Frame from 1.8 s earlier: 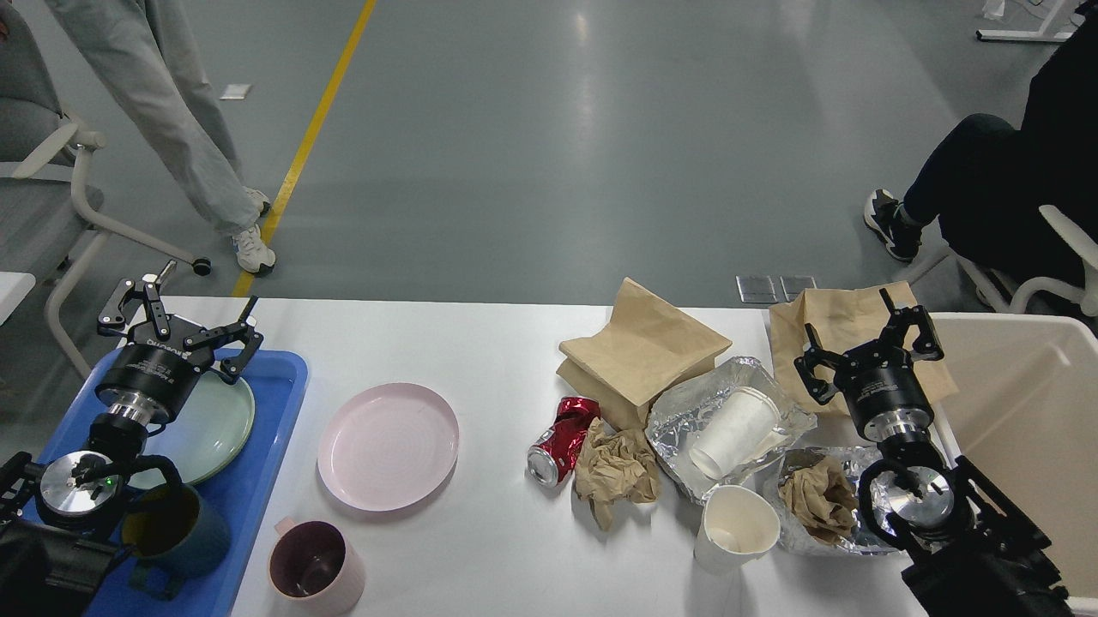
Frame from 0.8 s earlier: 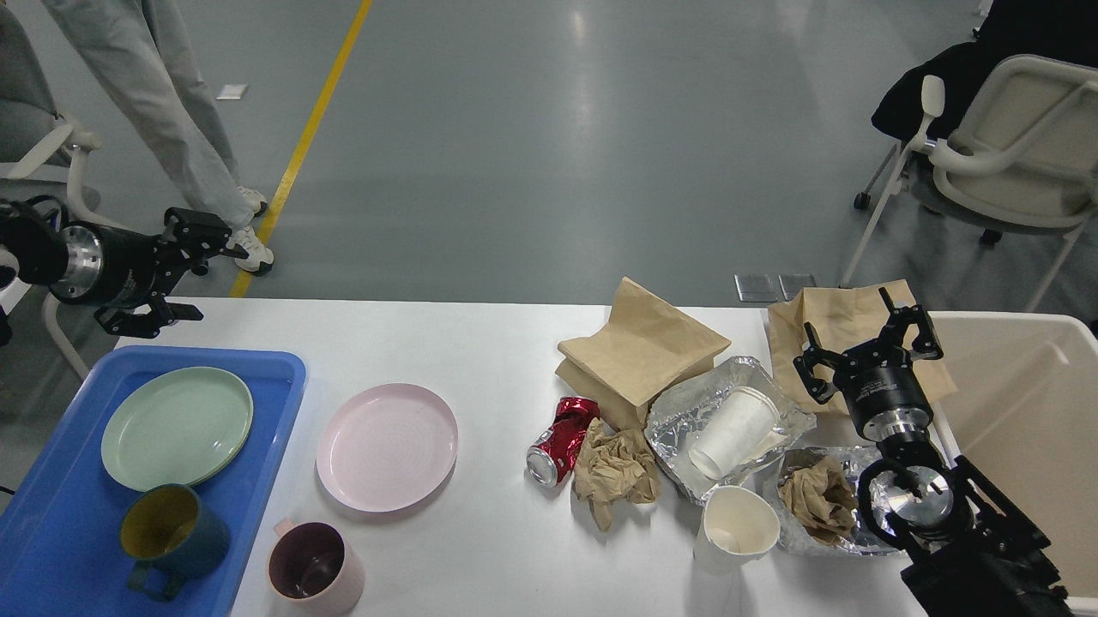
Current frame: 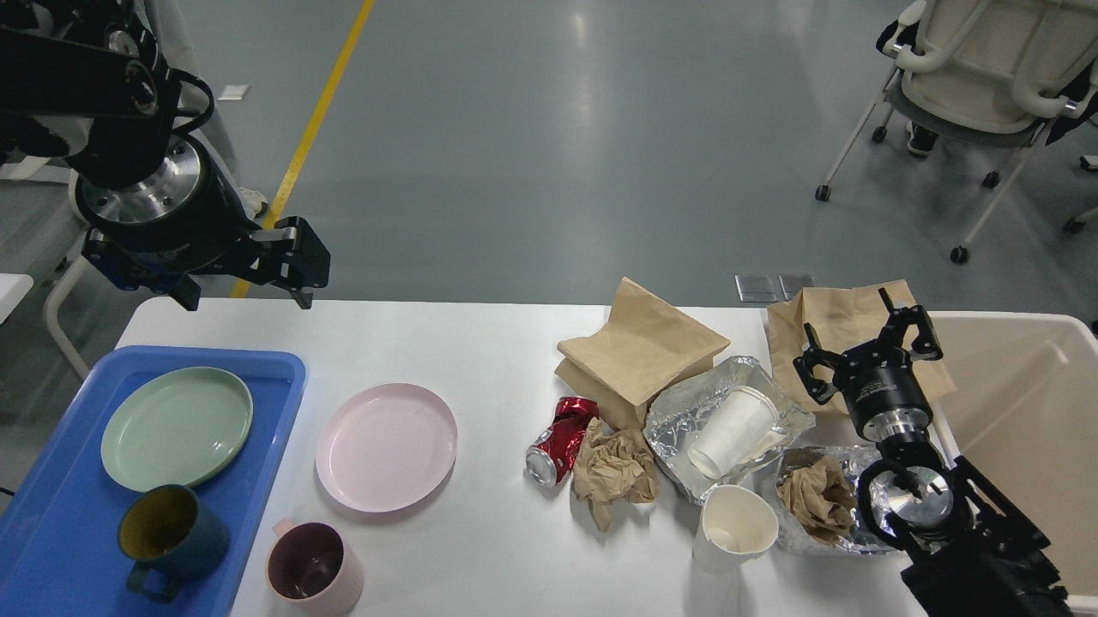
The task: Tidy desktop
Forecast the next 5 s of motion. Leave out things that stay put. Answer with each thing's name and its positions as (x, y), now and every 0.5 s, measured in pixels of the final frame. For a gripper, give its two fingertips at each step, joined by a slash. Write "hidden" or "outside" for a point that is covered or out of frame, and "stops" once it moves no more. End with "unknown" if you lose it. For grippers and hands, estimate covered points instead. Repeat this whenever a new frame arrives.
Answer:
pink mug: (316, 567) (316, 567) (316, 567) (316, 567) (316, 567) (322, 567) (320, 562) (265, 493) (155, 387) (25, 463) (15, 519)
robot's left gripper: (297, 299)/(192, 300) (242, 353)/(127, 369) (210, 430)/(107, 458) (286, 542)/(201, 561) (299, 572)/(229, 587) (295, 559)/(281, 563) (293, 576)/(293, 576) (241, 491)/(241, 491) (104, 388)/(104, 388) outside outside

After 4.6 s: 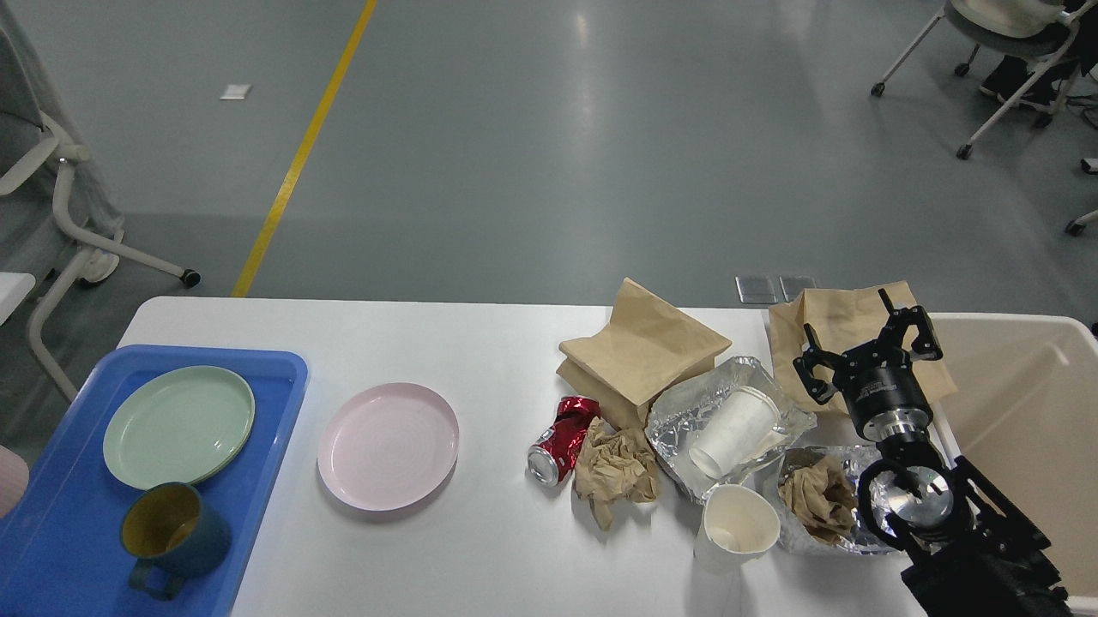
pink mug: (2, 480) (20, 525) (50, 536) (60, 540) stops
robot's left gripper: outside outside (30, 542)/outside (63, 516)/outside (28, 500)/outside (152, 333)/(52, 352) (382, 316)/(281, 324) (346, 326)/(254, 351) (343, 437)/(280, 478) (346, 454)/(298, 503) (348, 480)/(328, 498)

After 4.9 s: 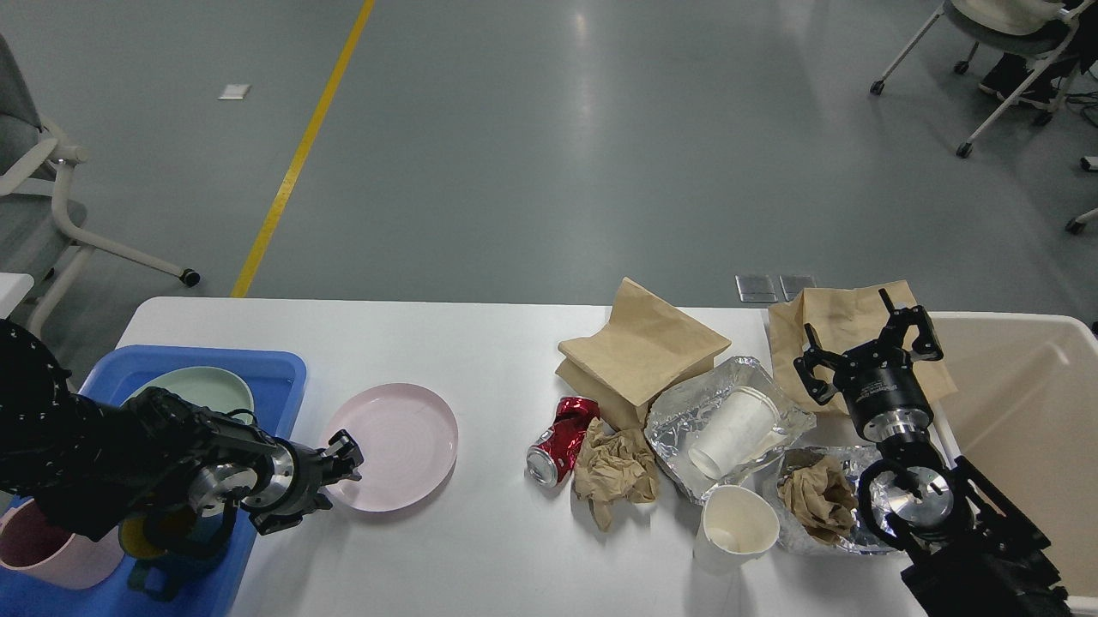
pink plate: (388, 446) (388, 446) (392, 449) (375, 420) (334, 349) (214, 337) (146, 372) (147, 398) (170, 417) (177, 425) (177, 425)
robot's left gripper: (347, 475)/(325, 496) (341, 499)/(336, 503) (331, 496)/(331, 496) (313, 474)/(313, 474) (250, 373)/(250, 373) (103, 385)/(103, 385) (37, 439)/(37, 439) (70, 447)/(70, 447) (114, 432)/(61, 476) (119, 335)/(83, 398) (143, 220)/(205, 269)

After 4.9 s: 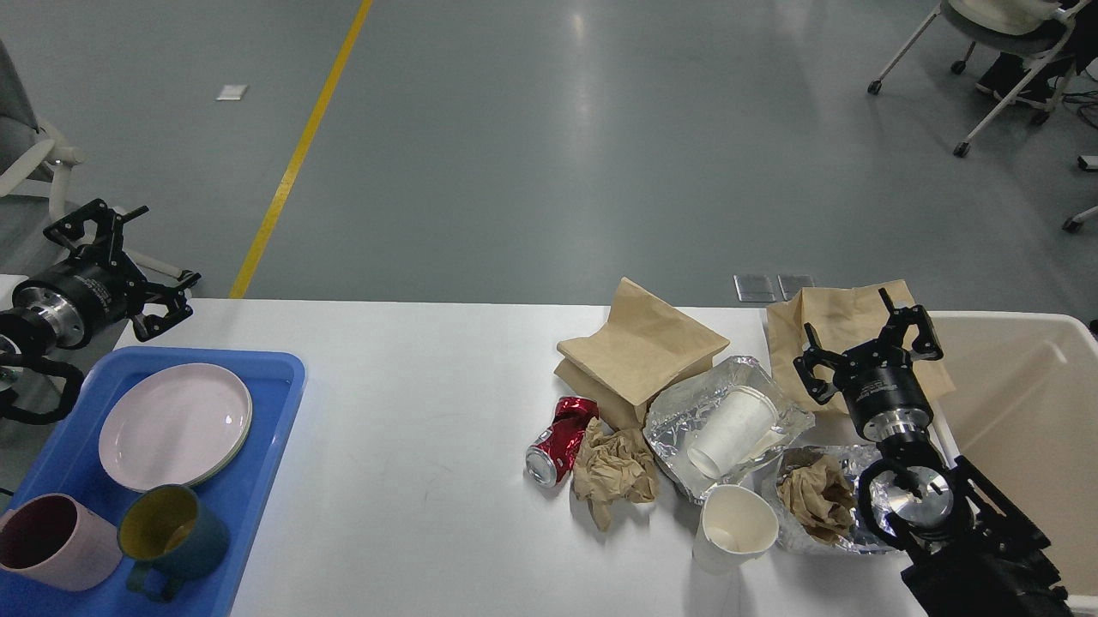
robot's left gripper: (145, 216)/(194, 275) (156, 284)/(232, 310) (173, 280)/(251, 305) (189, 272)/(267, 297) (200, 288)/(275, 315) stops
robot's right gripper: (878, 283)/(811, 316) (878, 283)/(811, 316) (878, 284)/(811, 316) (878, 283)/(811, 316) (878, 284)/(811, 316) (878, 283)/(811, 315) (876, 282)/(810, 315) (906, 283)/(840, 320) (885, 264)/(823, 305) (910, 234)/(846, 279) (844, 230)/(851, 291)

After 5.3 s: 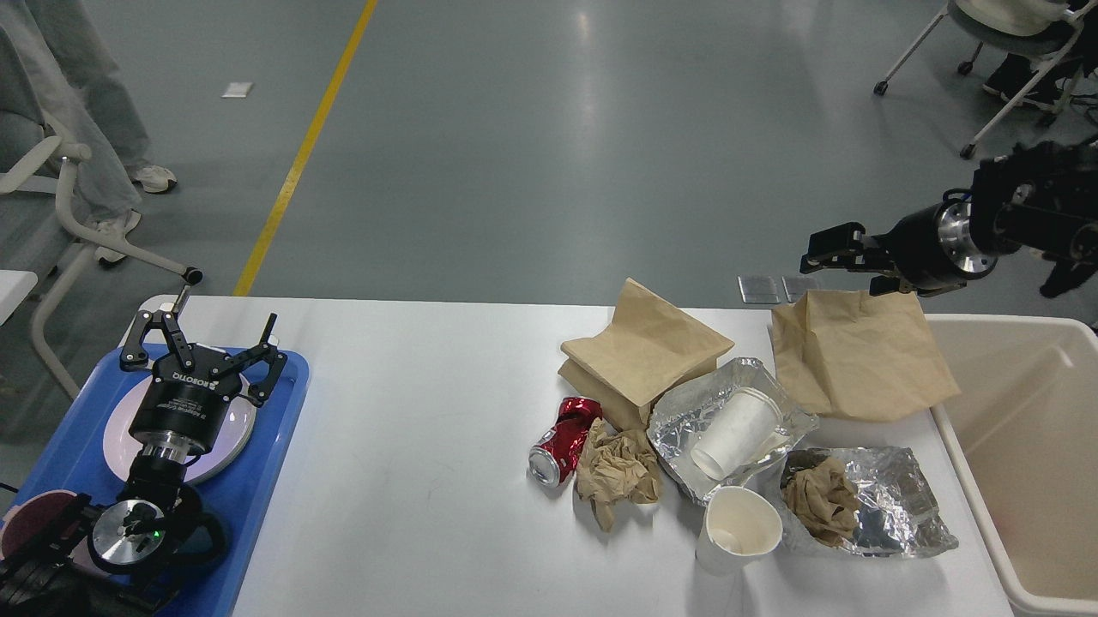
brown paper bag: (856, 351) (856, 351) (856, 351) (856, 351) (856, 351) (856, 351) (856, 351) (863, 351) (846, 344) (869, 326) (950, 326)
robot's right gripper: (804, 259)/(866, 281) (859, 325)/(960, 303) (839, 343)/(942, 326) (800, 296)/(877, 285) (796, 348)/(863, 340) (793, 373)/(854, 369) (807, 388)/(857, 386) (845, 396)/(845, 396) (835, 388)/(835, 388) (879, 357)/(879, 357) (956, 325)/(956, 325)

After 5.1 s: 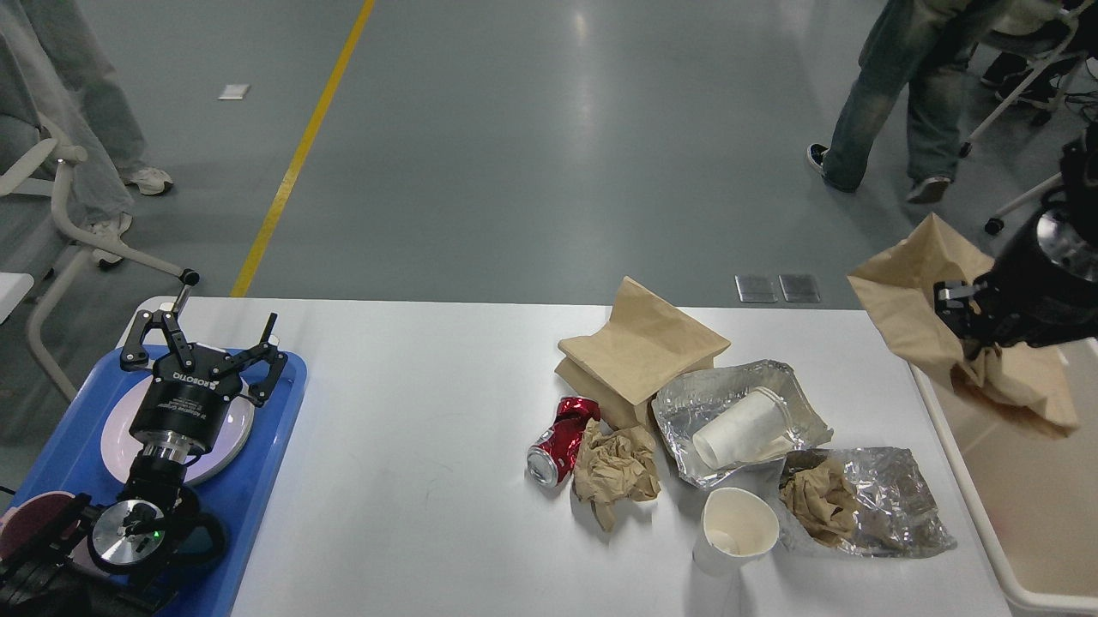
brown paper bag: (963, 326) (1039, 334) (1076, 383) (1047, 463) (1044, 482) (1029, 504) (1017, 552) stops
robot's right gripper: (970, 342)/(970, 342) (1065, 361)/(1065, 361) outside (1056, 502)/(1056, 502) (1069, 526)/(1069, 526) (1032, 511)/outside (1033, 492)/outside (1016, 448)/outside (931, 356)/(1035, 343) (810, 331)/(923, 319) (698, 287)/(783, 293)

